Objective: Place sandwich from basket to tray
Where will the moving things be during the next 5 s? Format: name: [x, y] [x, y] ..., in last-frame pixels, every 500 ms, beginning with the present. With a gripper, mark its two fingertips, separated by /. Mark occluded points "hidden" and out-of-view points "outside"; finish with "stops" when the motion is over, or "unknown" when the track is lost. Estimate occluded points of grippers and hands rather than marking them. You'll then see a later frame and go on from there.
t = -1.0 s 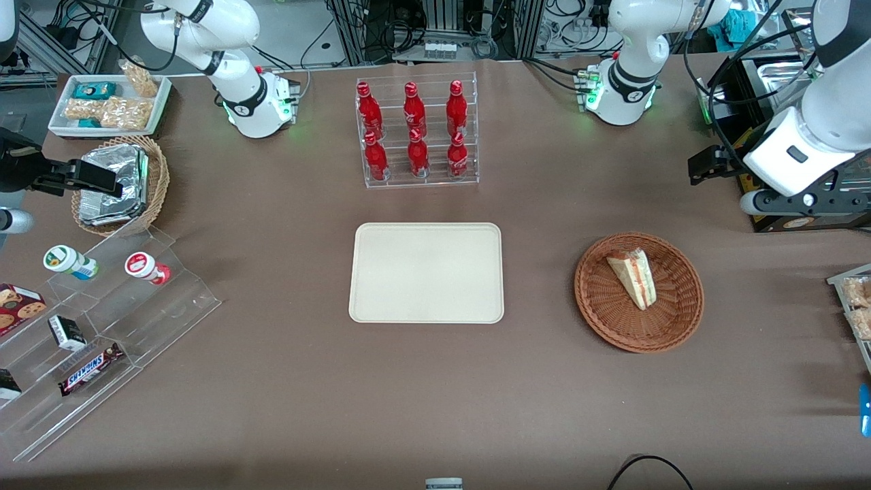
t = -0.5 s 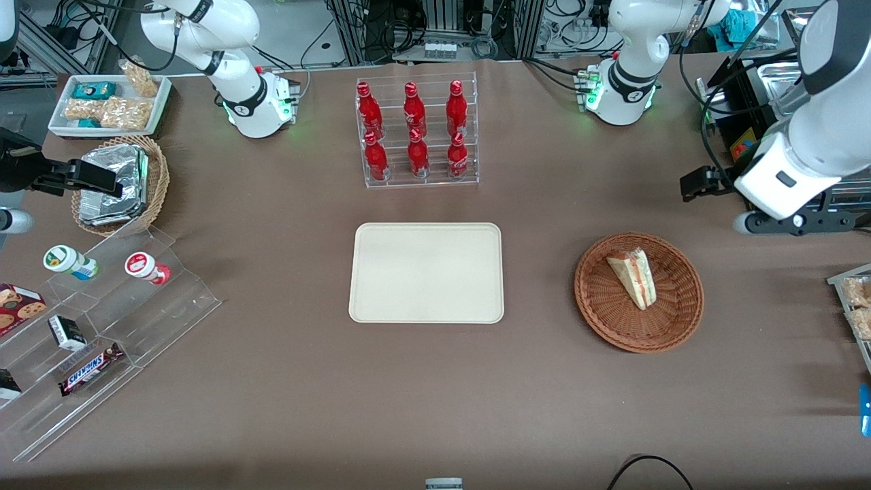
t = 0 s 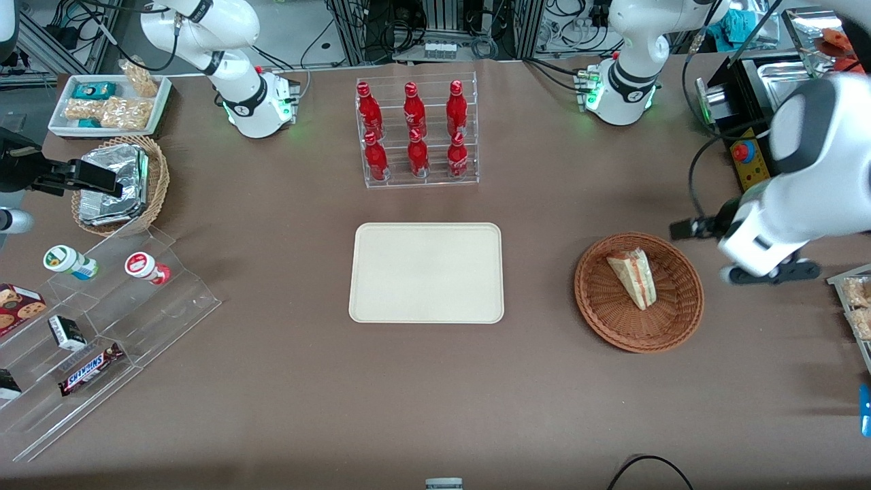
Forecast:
wrapped triangular sandwich: [633, 278] [633, 278] [633, 278] [633, 277] [636, 275] [613, 267] [506, 257] [440, 251] [433, 262] stops
gripper: [675, 236]/[724, 231] [637, 271]/[674, 257] [623, 275]/[657, 261] [614, 281]/[644, 265] [627, 274]/[640, 268] [612, 264]/[625, 261] [493, 236]/[501, 236] [434, 240]/[442, 240] [421, 255]/[443, 253] [414, 262]/[450, 259] [501, 251]/[546, 250]

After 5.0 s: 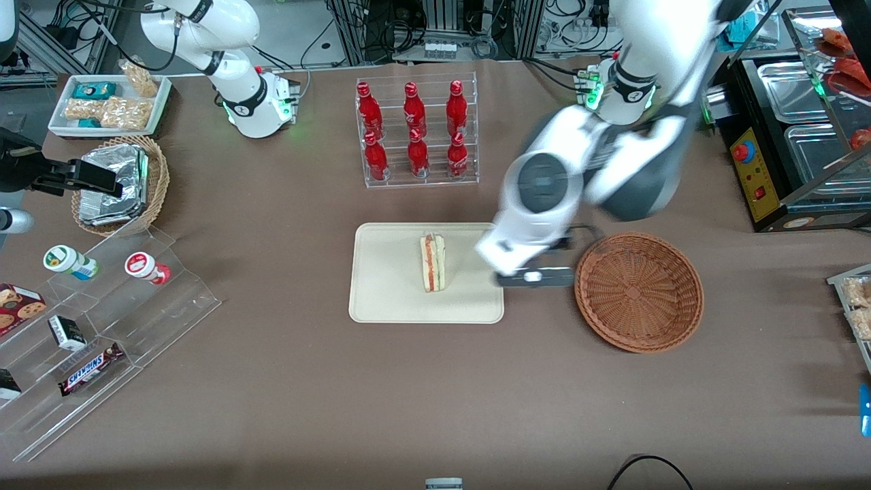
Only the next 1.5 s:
gripper: [507, 250]/[553, 248] [684, 193]/[739, 195] [720, 157]/[778, 156] [689, 152]/[746, 148]

